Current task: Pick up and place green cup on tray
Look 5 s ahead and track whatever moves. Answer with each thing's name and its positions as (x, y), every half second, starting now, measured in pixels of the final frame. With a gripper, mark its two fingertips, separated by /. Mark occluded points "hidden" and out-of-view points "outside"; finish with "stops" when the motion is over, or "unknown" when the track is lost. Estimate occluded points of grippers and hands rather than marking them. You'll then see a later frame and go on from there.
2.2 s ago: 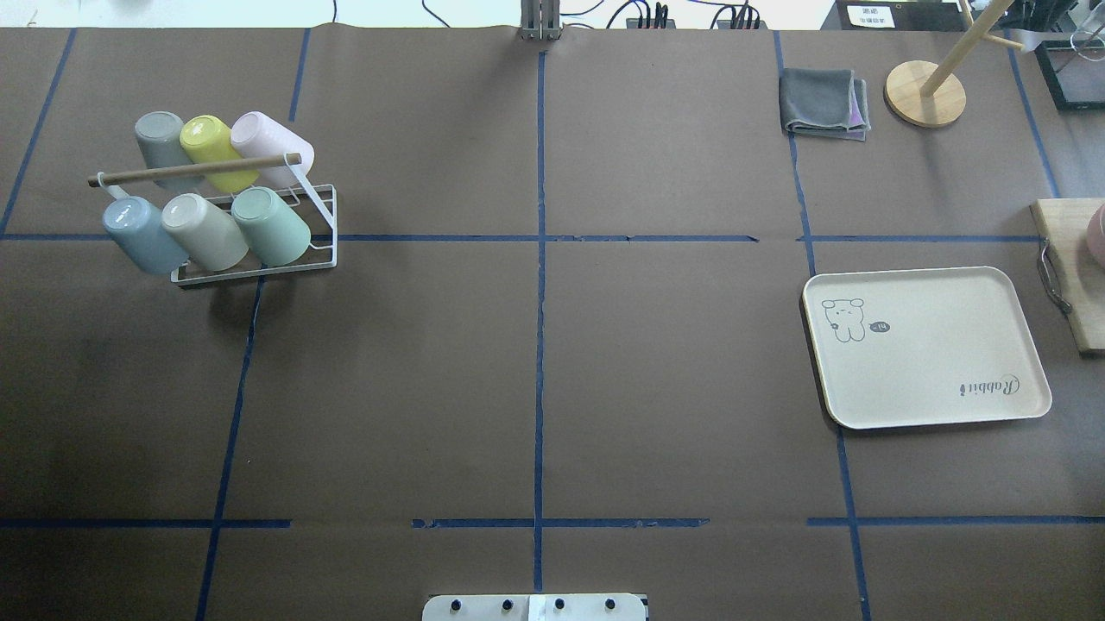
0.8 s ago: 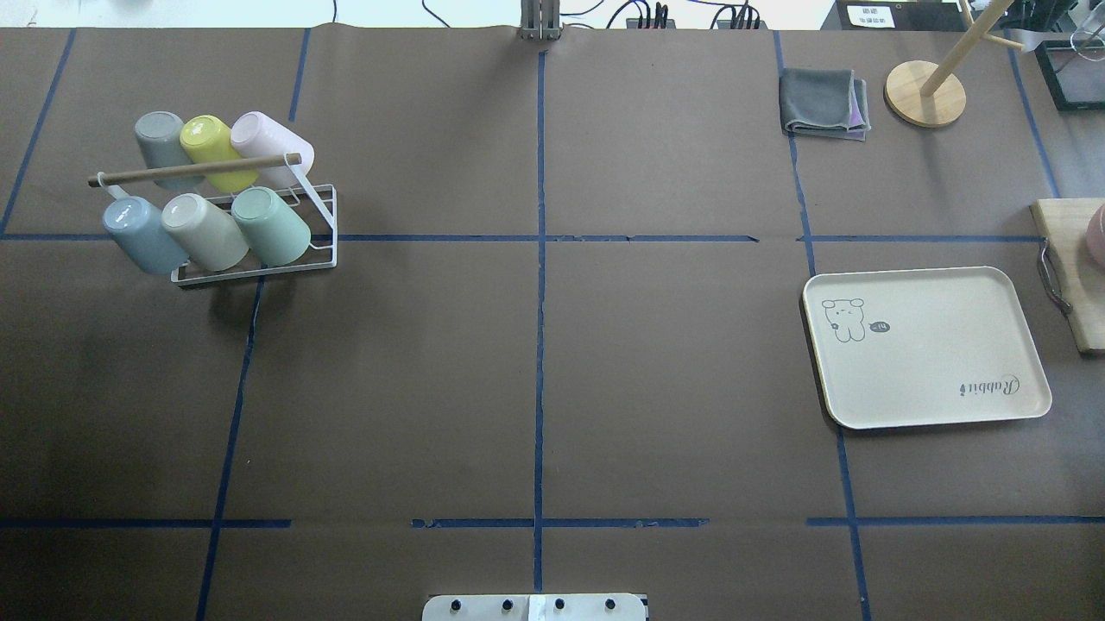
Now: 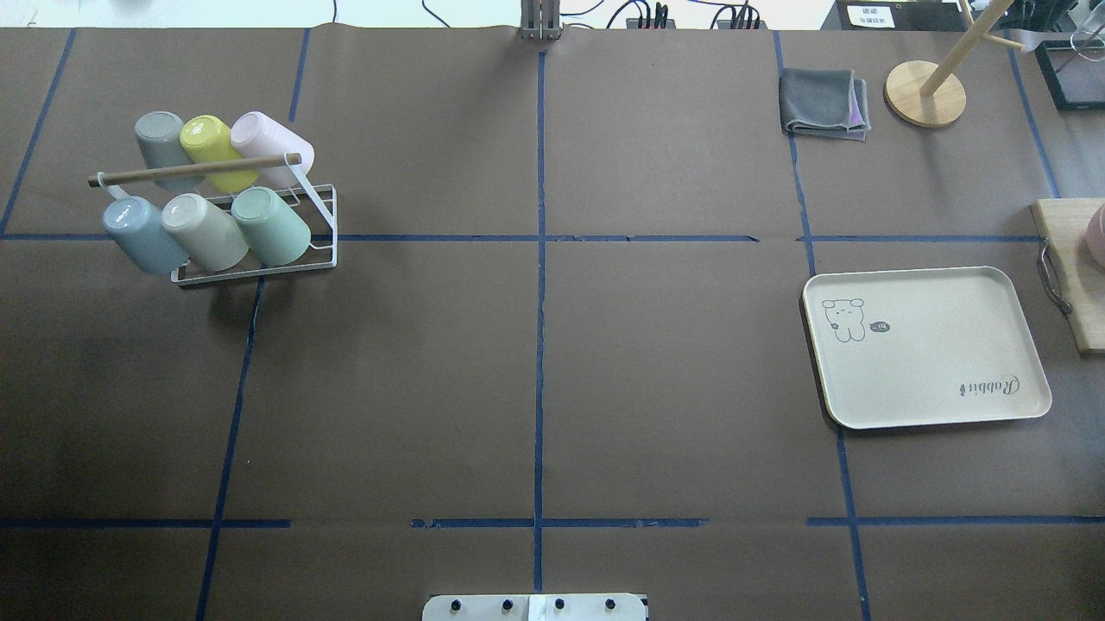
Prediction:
cream rabbit tray: (925, 347) (925, 347) (925, 347) (925, 347) (925, 347) (925, 347) (925, 347) (910, 332) (883, 307) (856, 283) (722, 282)
robot's right gripper: outside (1101, 275)/outside (1046, 312)/outside (1024, 342)/(1082, 342) (1013, 348)/(1068, 347) (1012, 350)/(1058, 348) (1025, 353)/(1041, 352) (1028, 349)/(1031, 349) (1017, 340)/(1019, 340) (982, 305)/(984, 306) (845, 283)/(847, 284)

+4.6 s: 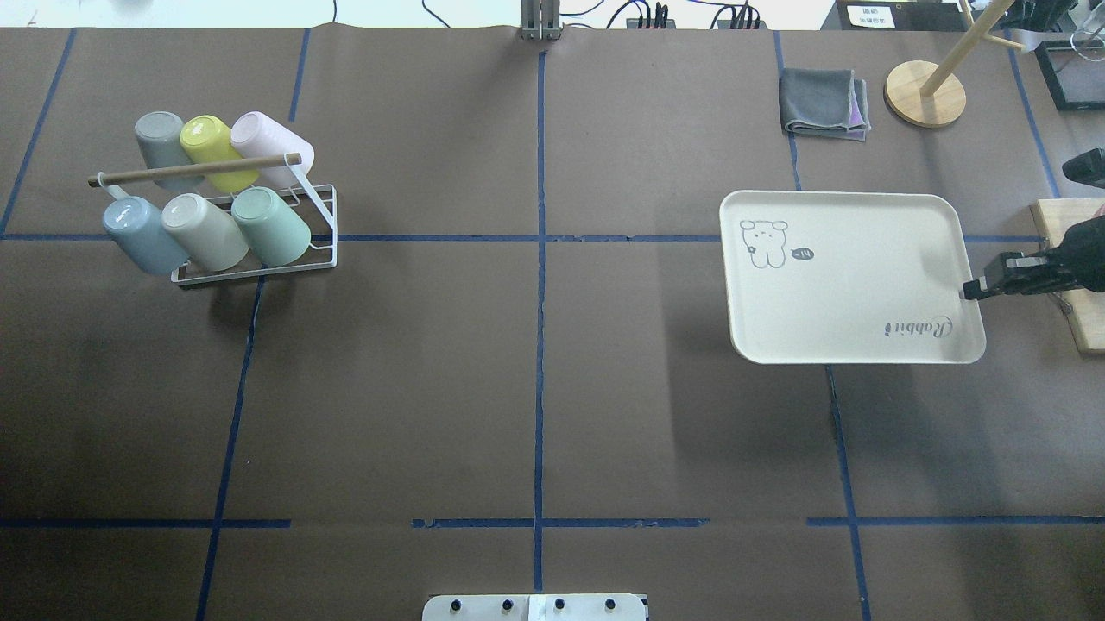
cream rabbit tray: (851, 278) (690, 283) (567, 318) (544, 338) (541, 346) stops
robot's left gripper: outside outside outside outside outside outside outside outside outside (21, 124)/(69, 218) (123, 159)/(126, 248)
robot's right gripper: (964, 293)/(966, 294) (809, 291)/(811, 292) (683, 343)/(686, 343) (658, 360)/(661, 361) (648, 361)/(663, 363) (638, 338)/(691, 347) (673, 290)/(738, 306) (737, 249)/(807, 264) (820, 247)/(892, 253) (902, 248)/(974, 244) (955, 242)/(1025, 238)

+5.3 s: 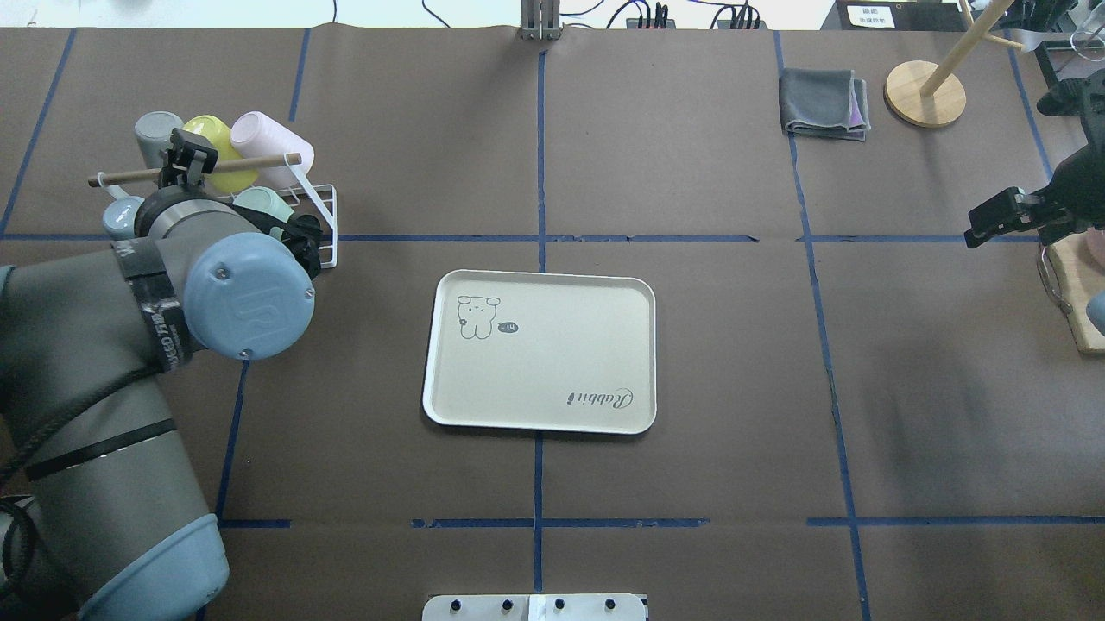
robot's left gripper: (171, 157)/(147, 238) (251, 172)/(199, 233) (281, 206)/(221, 254) (289, 215)/(228, 257) (296, 216)/(235, 255) (305, 213)/(245, 250) (304, 210)/(245, 246) (298, 203)/(240, 240) (297, 201)/(240, 238) (287, 200)/(244, 228) (283, 194)/(242, 222)

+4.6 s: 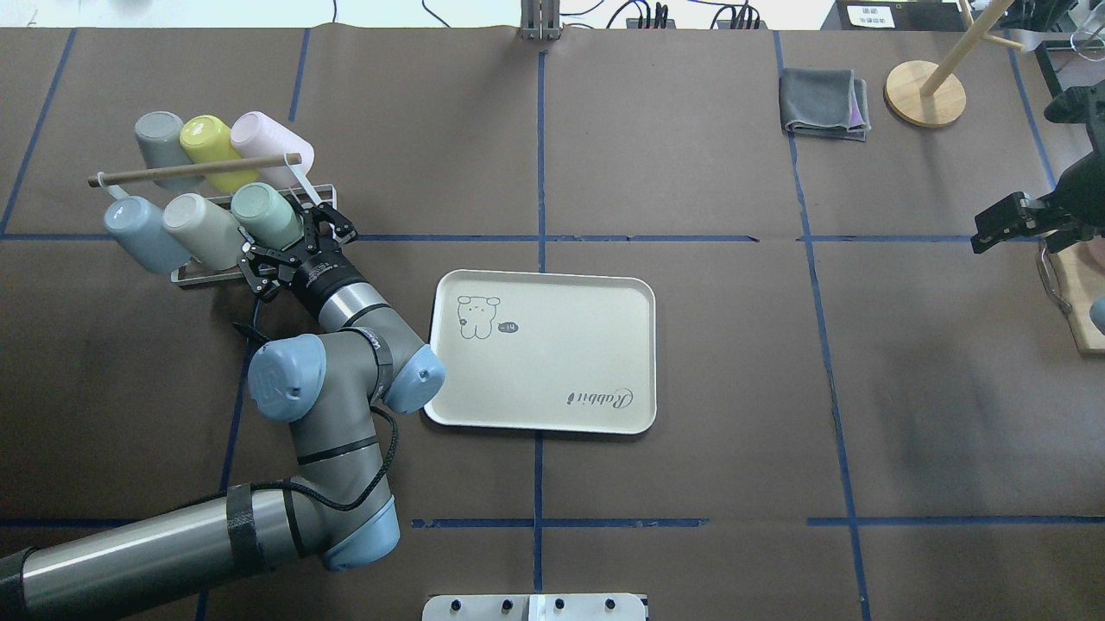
green cup: (268, 217) (260, 205) (251, 193) (234, 180) (218, 163) (201, 145) (232, 153) (327, 196) (423, 240) (488, 273) (499, 288)
robot's left gripper: (286, 200)/(245, 227) (281, 191)/(240, 218) (272, 176)/(230, 205) (257, 162)/(213, 192) (242, 139)/(194, 172) (223, 102)/(179, 146) (247, 132)/(237, 191) (322, 198)/(342, 254) (402, 241)/(436, 287) (469, 261)/(506, 296) (492, 278)/(527, 308)

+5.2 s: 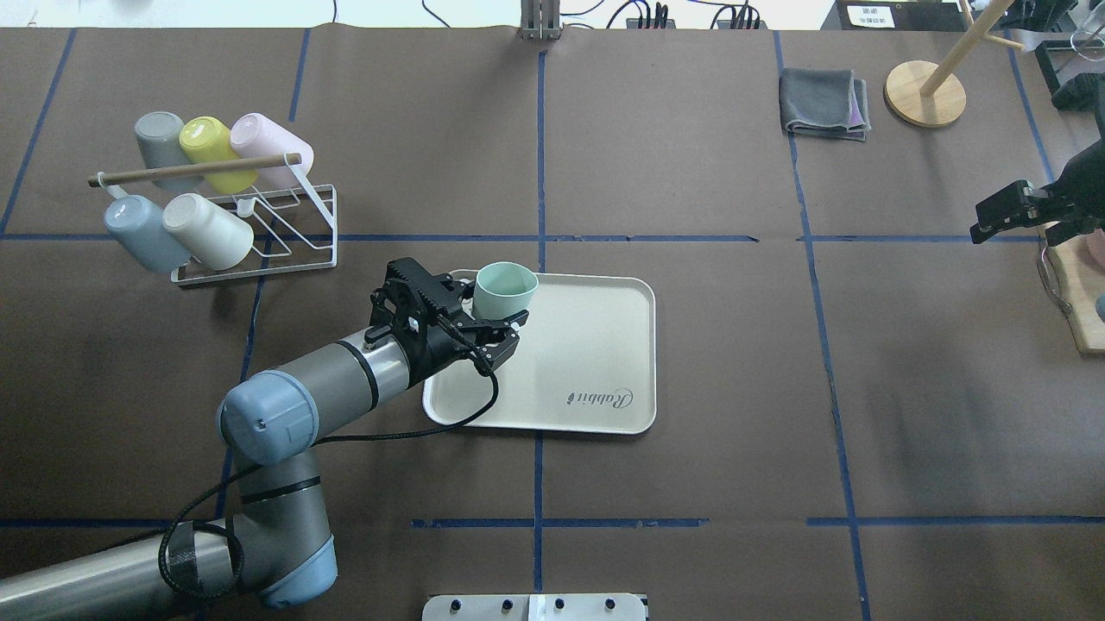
green cup: (502, 293) (516, 301) (530, 308) (542, 314) (546, 312) (547, 311) (546, 306) (539, 307) (540, 317) (547, 318) (549, 317)
robot's left gripper: (492, 285)/(526, 315) (509, 309)/(543, 338) (519, 307)/(554, 335) (530, 305)/(565, 333) (535, 304)/(570, 332) (534, 301)/(572, 332) (531, 297)/(570, 328) (528, 295)/(570, 328) (526, 294)/(570, 329) (521, 292)/(571, 332) (523, 276)/(573, 315)

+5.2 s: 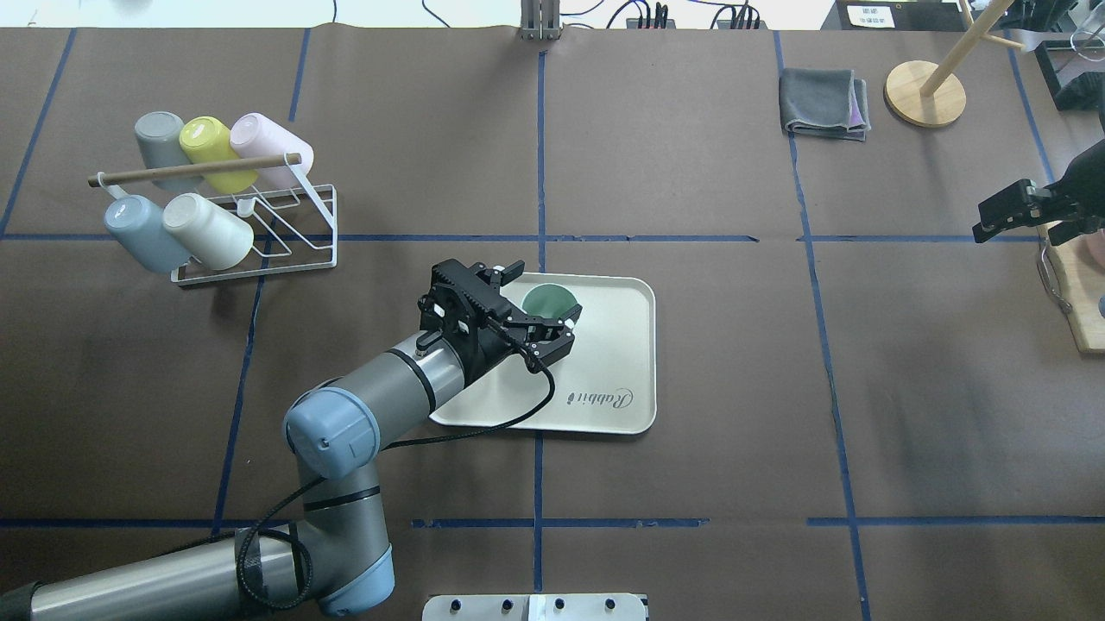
robot's left gripper: (527, 266)/(579, 307) (517, 186)/(577, 233) (341, 55)/(403, 95) outside/(124, 21) outside outside outside outside outside outside outside
robot's right gripper: (978, 236)/(1049, 238) (979, 233)/(1050, 235) (984, 225)/(1056, 227) (994, 216)/(1066, 219) (1012, 203)/(1085, 207) (1091, 183)/outside outside outside outside outside outside

